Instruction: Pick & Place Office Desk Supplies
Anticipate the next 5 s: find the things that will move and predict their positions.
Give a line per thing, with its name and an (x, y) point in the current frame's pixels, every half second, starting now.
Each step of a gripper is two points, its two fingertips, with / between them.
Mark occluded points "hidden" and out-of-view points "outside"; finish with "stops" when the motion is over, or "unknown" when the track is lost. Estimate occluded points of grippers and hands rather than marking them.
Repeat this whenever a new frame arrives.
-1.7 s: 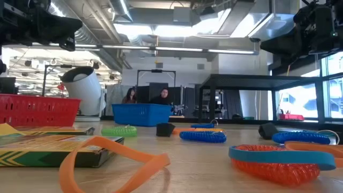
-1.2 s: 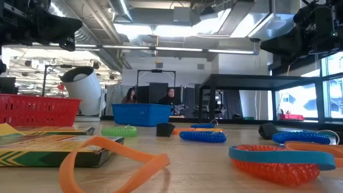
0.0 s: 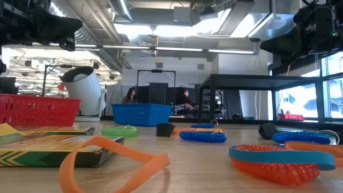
robot's left gripper: (82, 25)/(82, 25) (82, 25)/(82, 25) (82, 25)/(82, 25) (82, 25)/(82, 25) (82, 25)/(82, 25) (82, 25)/(82, 25) (82, 18)/(82, 18) outside outside (86, 1)/outside outside
robot's right gripper: (261, 45)/(260, 47) (261, 45)/(260, 47) (261, 45)/(260, 47) (259, 49)/(259, 51) (259, 49)/(258, 51) (259, 50)/(258, 51) (259, 50)/(258, 51) (259, 50)/(258, 51) (259, 42)/(258, 44) (260, 29)/(259, 32) (260, 29)/(259, 32)

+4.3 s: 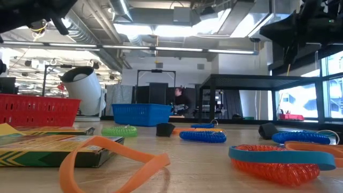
orange rubber wristband: (186, 131) (186, 131) (186, 131) (186, 131) (186, 131) (186, 131) (186, 131) (185, 130) (182, 103) (165, 78) hidden
robot's left gripper: outside (92, 7)/outside outside (163, 14)/(166, 6) (180, 69)/(183, 62) (191, 116)/(193, 113) (181, 134)/(183, 135) (181, 135)/(181, 136) (192, 98)/(192, 98) (174, 60)/(174, 60) (153, 102)/(153, 102)
robot's right gripper: (260, 29)/(259, 32) (260, 29)/(259, 32) (259, 32)/(259, 35) (259, 35)/(260, 38) (259, 39)/(259, 42) (258, 49)/(258, 51) (258, 49)/(258, 52) (259, 53)/(259, 55) stops

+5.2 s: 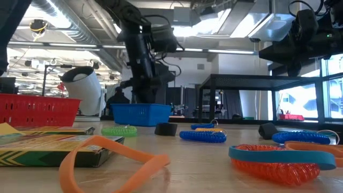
blue coil keychain: (203, 127) (203, 127) (203, 127) (203, 127) (203, 127) (200, 127) (198, 127) (204, 95) (162, 58) (56, 53) (34, 77)
robot's left gripper: (152, 111)/(152, 111) (150, 110)/(153, 110) (162, 103)/(167, 102) (201, 85)/(201, 84) (210, 115)/(212, 116) (198, 134)/(201, 134) (199, 136)/(199, 136) (210, 99)/(211, 99) (179, 44)/(180, 43) (62, 57)/(62, 57) (32, 87)/(32, 87)

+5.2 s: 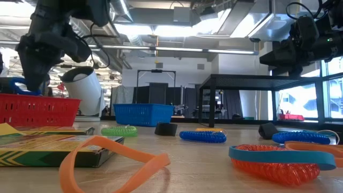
green coil keychain: (119, 131) (119, 131) (119, 131) (119, 131) (116, 131) (114, 132) (114, 132) (113, 129) (136, 90) (141, 53) (110, 34)
robot's left gripper: (31, 90)/(32, 91) (32, 90)/(36, 91) (108, 73)/(112, 69) (147, 95)/(146, 90) (139, 126)/(133, 126) (147, 116)/(143, 114) (125, 124)/(117, 123) (120, 145)/(116, 146) (146, 101)/(146, 101) (152, 46)/(152, 46) (103, 35)/(103, 34)

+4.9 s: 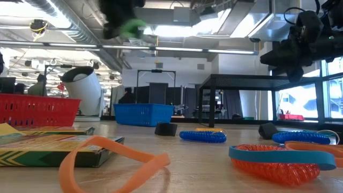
green coil keychain: (133, 29) (19, 50) (20, 94) hidden hidden hidden hidden hidden hidden hidden hidden
black wristband: (166, 129) (166, 129) (166, 129) (166, 129) (166, 129) (166, 129) (166, 129) (164, 128) (162, 104) (178, 27) hidden
robot's left gripper: (137, 37)/(137, 37) (33, 62)/(33, 61) (26, 96)/(26, 97) (22, 95)/(26, 98) (105, 72)/(107, 70) (172, 71)/(172, 68) (174, 111)/(170, 108) (163, 136)/(158, 136) (176, 104)/(176, 104) (178, 20)/(178, 19) (167, 26)/(167, 25)

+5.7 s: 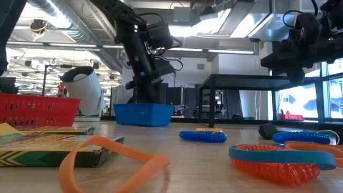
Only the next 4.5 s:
blue coil keychain: (203, 136) (203, 136) (203, 136) (203, 136) (203, 136) (205, 137) (201, 128) (198, 80) (169, 18) (117, 32)
robot's left gripper: (158, 108)/(158, 108) (153, 109)/(156, 109) (159, 91)/(164, 90) (187, 69)/(188, 64) (202, 104)/(198, 102) (203, 140)/(198, 143) (190, 152)/(190, 152) (204, 75)/(204, 75) (174, 11)/(174, 11) (90, 51)/(90, 51)
robot's right gripper: (261, 62)/(261, 65) (261, 64)/(261, 66) (261, 63)/(261, 66) (261, 64)/(261, 66) (261, 64)/(261, 66) (262, 65)/(261, 68) (263, 70)/(263, 72) stops

